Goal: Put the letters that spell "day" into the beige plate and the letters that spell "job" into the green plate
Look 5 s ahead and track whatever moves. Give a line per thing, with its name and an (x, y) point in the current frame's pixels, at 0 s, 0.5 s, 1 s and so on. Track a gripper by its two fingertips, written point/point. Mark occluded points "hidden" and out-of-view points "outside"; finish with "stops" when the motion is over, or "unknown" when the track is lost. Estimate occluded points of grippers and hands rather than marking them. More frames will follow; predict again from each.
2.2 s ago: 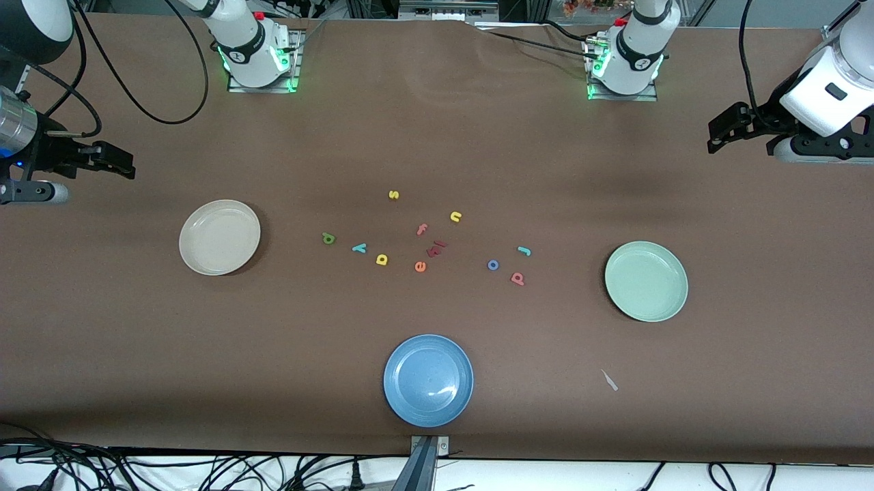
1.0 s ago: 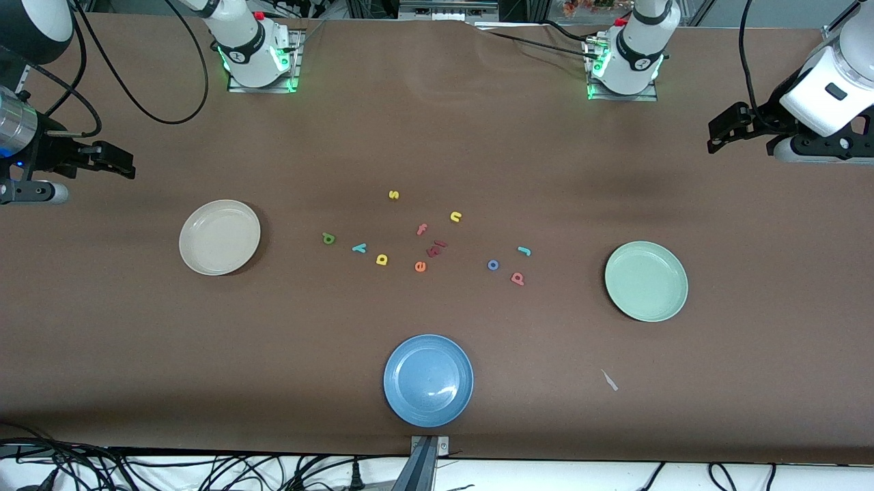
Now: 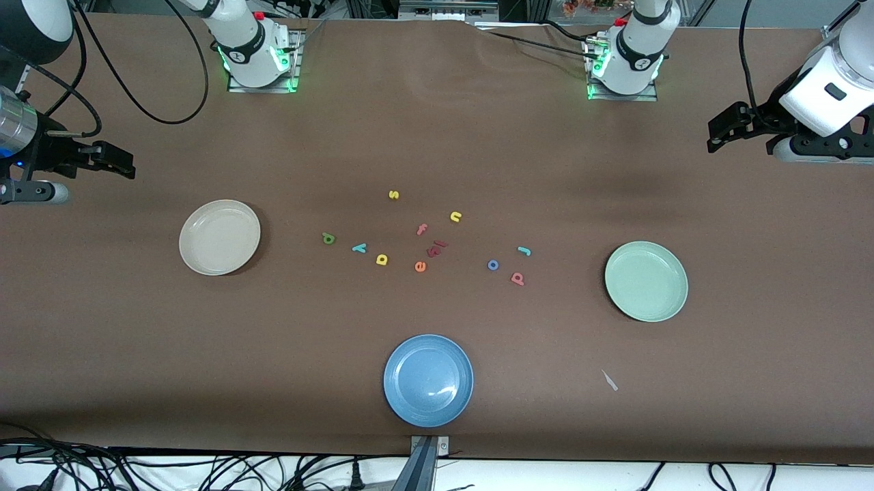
robot's left gripper: (710, 147)/(764, 148) (710, 147)/(764, 148) (710, 147)/(764, 148) (709, 147)/(763, 148) (672, 165)/(722, 168) (611, 209)/(657, 217) (557, 264)/(597, 269) (523, 273)/(560, 265) (510, 281)/(527, 274) stops
robot's right gripper: (78, 173)/(132, 174) (78, 173)/(132, 174) (82, 173)/(135, 173) (88, 174)/(141, 174) (140, 183)/(188, 178) (210, 211)/(254, 205) (272, 230)/(310, 224) (290, 239)/(326, 235) (298, 239)/(334, 235) (307, 240)/(341, 237) (309, 240)/(340, 237)

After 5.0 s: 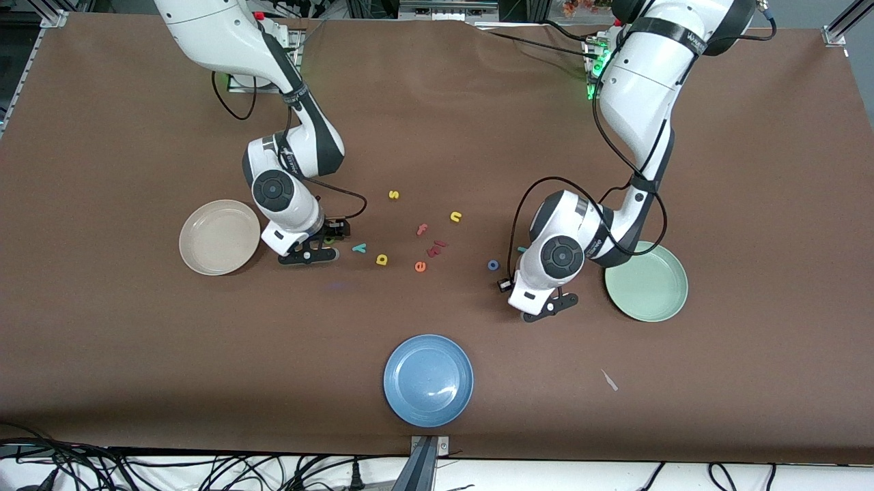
green letter d: (328, 237) hidden hidden hidden hidden hidden hidden hidden hidden (238, 245) (238, 245)
robot's left gripper: (512, 283)/(523, 278) (516, 284)/(527, 280) (581, 286)/(594, 286) (629, 277)/(642, 278) (639, 270)/(651, 271) (630, 271)/(663, 277) (591, 272)/(628, 274) (527, 260)/(564, 255) (503, 260)/(535, 243) (522, 264)/(550, 244) (522, 266)/(542, 242)
robot's right gripper: (308, 240)/(340, 237) (311, 241)/(338, 239) (317, 242)/(334, 240) (324, 241)/(335, 241) (324, 241)/(336, 240) (280, 246)/(291, 244) (238, 242)/(250, 238) (221, 241)/(240, 234) (249, 242)/(286, 234) (302, 243)/(338, 242) (331, 250)/(366, 253)

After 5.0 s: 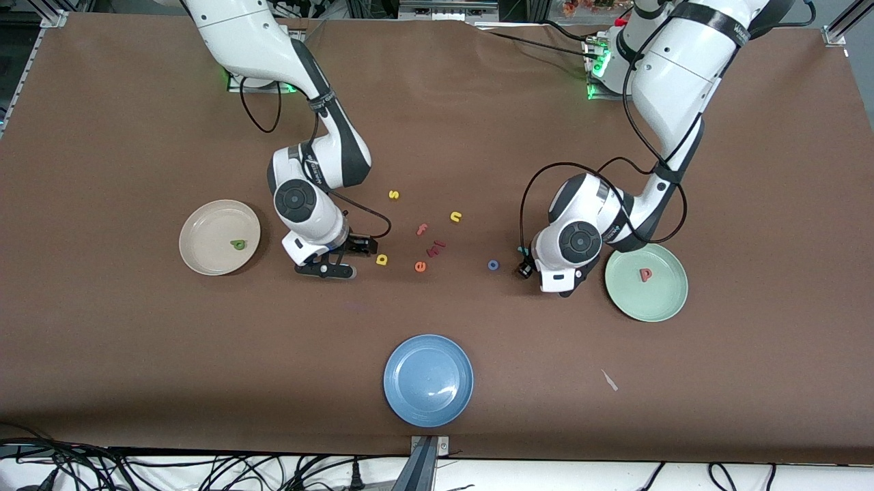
teal letter j: (524, 251) hidden hidden hidden hidden hidden hidden hidden (628, 281) stops
robot's left gripper: (522, 266)/(541, 242) (518, 257)/(528, 244) (515, 255)/(522, 246) (519, 251)/(521, 247) (547, 248)/(550, 245) (626, 261)/(630, 260) (644, 271)/(651, 270) (607, 275)/(640, 272) (512, 244)/(551, 249) (478, 247)/(506, 251) (483, 261)/(508, 266)
robot's right gripper: (332, 250)/(367, 253) (338, 249)/(372, 252) (342, 249)/(371, 250) (344, 249)/(368, 251) (351, 250)/(364, 251) (341, 250)/(354, 250) (281, 249)/(295, 246) (235, 239)/(248, 234) (222, 245)/(257, 234) (282, 248)/(320, 243) (330, 255)/(366, 257)

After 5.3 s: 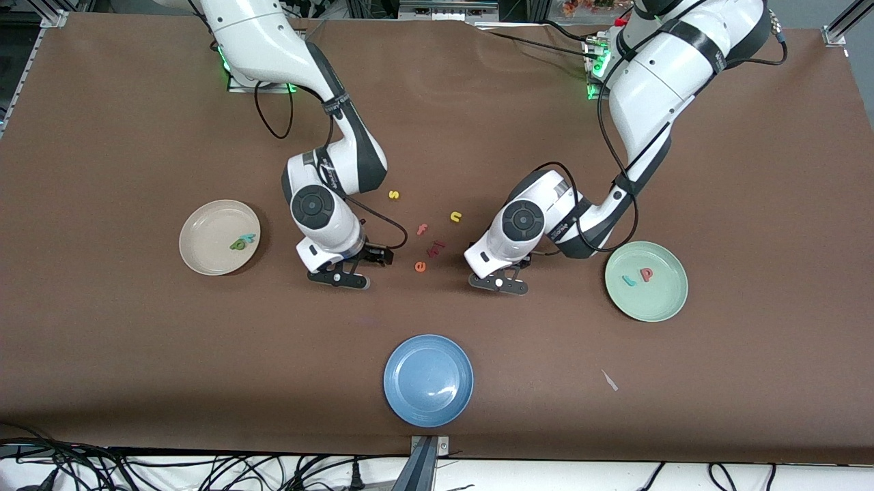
robot's left gripper: (481, 260)/(506, 265) (481, 259)/(503, 263) (488, 262)/(498, 264) (523, 273)/(534, 274) (621, 269)/(633, 272) (644, 262)/(656, 265) (635, 266)/(672, 274) (650, 242)/(696, 252) (701, 226)/(756, 233) (716, 203)/(773, 203) (704, 173)/(758, 173)
robot's right gripper: (347, 257)/(382, 263) (357, 260)/(391, 265) (361, 261)/(391, 266) (370, 262)/(388, 265) (375, 261)/(389, 263) (375, 259)/(385, 261) (317, 267)/(328, 265) (245, 257)/(255, 253) (211, 248)/(232, 241) (219, 248)/(258, 239) (221, 249)/(261, 238)

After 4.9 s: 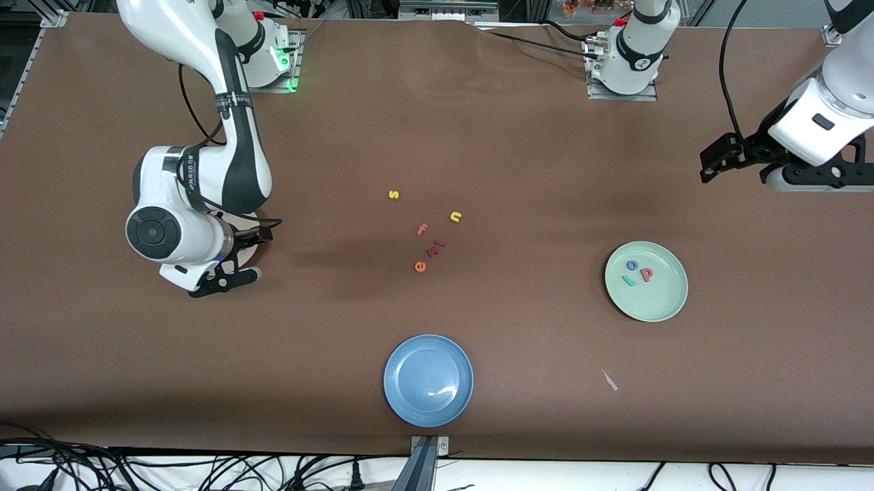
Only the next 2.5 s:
robot's right gripper: (221, 250)/(261, 240) (188, 243)/(230, 229) (95, 170)/(151, 157) (70, 160)/(125, 151) (75, 169)/(129, 163) unknown

